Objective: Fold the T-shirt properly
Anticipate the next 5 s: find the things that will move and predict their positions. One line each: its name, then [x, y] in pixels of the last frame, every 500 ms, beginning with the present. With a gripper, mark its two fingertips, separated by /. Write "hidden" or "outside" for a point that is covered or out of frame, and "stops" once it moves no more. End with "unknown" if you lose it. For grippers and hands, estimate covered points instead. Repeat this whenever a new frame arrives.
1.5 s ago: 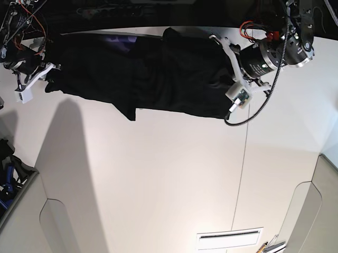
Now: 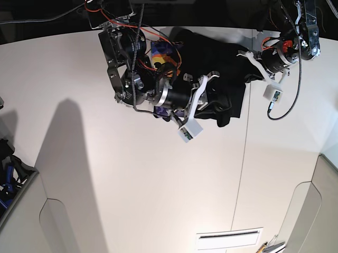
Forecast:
black T-shirt with sun print: [199, 76] [193, 77] [192, 75] [199, 72] [208, 70] [215, 67] [215, 67] [215, 67] [215, 67] [215, 67] [153, 83]
robot's left gripper: [233, 71]/[232, 71] [227, 73]/[220, 68] [269, 105]/[258, 98] [263, 103]/[251, 95] [260, 98]/[250, 91] [257, 74]/[250, 69] [268, 57]/[268, 57] [258, 49]/[258, 49] [257, 51]/[257, 51] [272, 70]/[272, 70] [273, 72]/[273, 71]
robot's right gripper: [223, 107]/[221, 108] [231, 106]/[220, 113] [204, 128]/[193, 138] [173, 90]/[173, 90] [188, 93]/[188, 93] [169, 118]/[168, 118] [200, 103]/[199, 103] [216, 71]/[216, 71] [245, 56]/[245, 57] [212, 75]/[211, 75] [172, 107]/[172, 107]

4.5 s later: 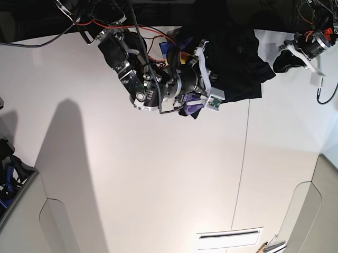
black T-shirt with sun print: [215, 67] [153, 83] [91, 99] [75, 101] [71, 100] stops
robot's left gripper: [272, 70]/[272, 70] [273, 72]/[273, 71] [273, 72]/[273, 72] [274, 74]/[274, 74] [274, 74]/[274, 74] [274, 75]/[274, 74] [275, 77]/[275, 77] [278, 88]/[278, 88] [309, 54]/[308, 53] outside outside
robot's right gripper: [212, 75]/[211, 75] [172, 107]/[172, 107] [88, 103]/[87, 103] [61, 132]/[61, 131] [74, 138]/[74, 138] [89, 144]/[88, 143] [76, 197]/[76, 197] [66, 126]/[66, 126] [43, 28]/[43, 28] outside outside

